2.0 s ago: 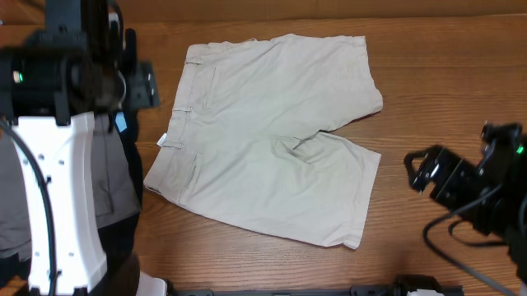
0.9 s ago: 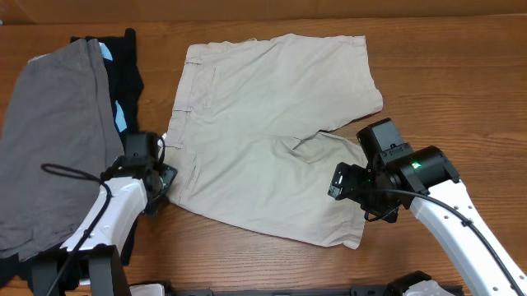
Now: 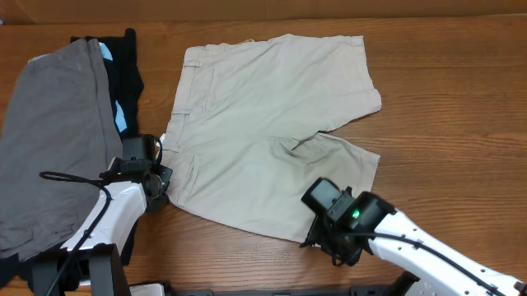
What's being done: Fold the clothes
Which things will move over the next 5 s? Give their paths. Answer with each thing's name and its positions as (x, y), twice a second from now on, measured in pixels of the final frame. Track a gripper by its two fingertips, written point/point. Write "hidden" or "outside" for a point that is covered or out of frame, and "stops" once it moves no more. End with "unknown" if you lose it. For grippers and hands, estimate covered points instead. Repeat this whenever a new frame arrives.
beige shorts: (270, 136) (270, 137) (269, 139) (273, 133) (279, 126) (282, 142) (278, 138) (275, 129) (282, 121) (283, 114) (282, 111)
robot's left gripper: (155, 188)/(155, 188) (155, 190)/(156, 190) (159, 196)/(160, 196) (166, 195)/(166, 195) (148, 162)/(148, 162) (139, 167)/(139, 166) (150, 134)/(150, 134) (162, 109)/(162, 109) (172, 93)/(172, 93) (151, 92)/(179, 72) (142, 103)/(180, 88)
robot's right gripper: (315, 241)/(338, 252) (328, 239)/(352, 258) (345, 245)/(345, 245) (360, 211)/(360, 211) (407, 195)/(407, 196) (410, 177)/(410, 177) (382, 107)/(382, 107) (377, 80)/(377, 80) (387, 78)/(387, 78) (389, 59)/(409, 71) (379, 69)/(411, 88)

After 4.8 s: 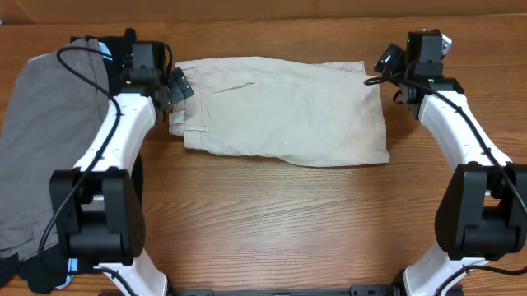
beige shorts: (282, 111) (282, 111) (282, 111) (282, 111) (282, 111) (282, 111) (284, 112) (293, 113) (290, 116) (284, 120) (284, 125)
robot's left gripper: (144, 105)/(179, 88) (139, 111)/(182, 99) (134, 108)/(180, 100) (126, 99)/(176, 97) (164, 88)/(202, 90) (166, 110)/(198, 108) (183, 111)/(211, 109) (212, 114)/(213, 114) (202, 117)/(203, 117) (185, 91)/(187, 91) (250, 88)/(252, 89)
robot's right gripper: (388, 59)/(420, 79) (364, 69)/(397, 84) (375, 60)/(412, 74) (373, 75)/(413, 84) (371, 83)/(412, 91) (364, 89)/(403, 98) (364, 90)/(403, 98) (374, 77)/(392, 82) (362, 93)/(362, 93) (347, 122)/(347, 122) (345, 124)/(345, 124)

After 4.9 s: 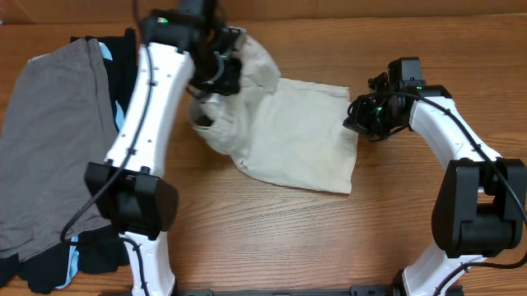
beige shorts: (278, 123) (306, 132) (334, 141) (315, 138) (291, 133) (264, 122) (267, 118) (278, 120) (292, 127) stops
robot's left gripper: (236, 88)/(238, 88) (294, 101)/(296, 101) (321, 109)/(323, 110) (269, 91)/(271, 91) (227, 86)/(230, 86) (205, 79)/(208, 79) (216, 72)/(218, 72) (245, 72)/(247, 73) (314, 102)/(316, 102) (311, 98)/(349, 100) (234, 25)/(282, 22)
robot's right gripper: (345, 124)/(345, 124) (344, 120)/(345, 120) (374, 102)/(374, 102) (370, 125)/(370, 125) (349, 147)/(349, 147) (346, 144)/(346, 144) (337, 136)/(337, 136) (332, 141)/(333, 141) (334, 141)/(334, 141) (336, 140)/(336, 140) (345, 134)/(367, 152)

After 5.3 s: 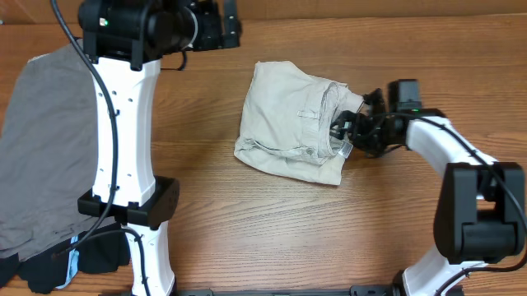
beige shorts: (295, 124) (293, 124) (323, 108) (373, 85) (423, 61) (419, 57) stops
robot's left gripper: (189, 35)/(236, 28) (175, 37)/(224, 31) (174, 39)/(223, 32) (174, 38)/(223, 32) (174, 38)/(223, 32) (184, 46)/(229, 40) stops
robot's right gripper: (325, 131)/(352, 142) (328, 134)/(331, 135) (355, 104)/(355, 105) (448, 99)/(448, 99) (430, 88)/(430, 89) (416, 88)/(416, 89) (417, 69)/(432, 95) (461, 60)/(485, 85) (425, 132)/(463, 129) (385, 155)/(429, 142) (369, 166)/(409, 158)

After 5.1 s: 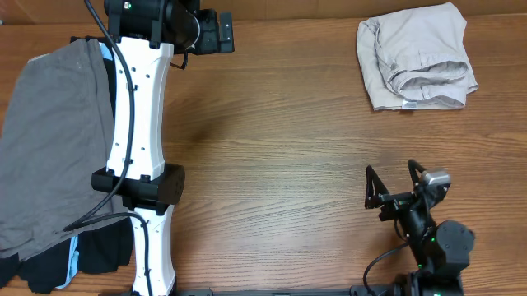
robot's left gripper: (184, 46)/(229, 40) (184, 46)/(229, 40) (184, 46)/(229, 40) (181, 45)/(227, 40) (161, 23)/(210, 21) (96, 83)/(149, 77) (117, 149)/(168, 152) (123, 164)/(174, 167) (136, 173)/(181, 175) stops

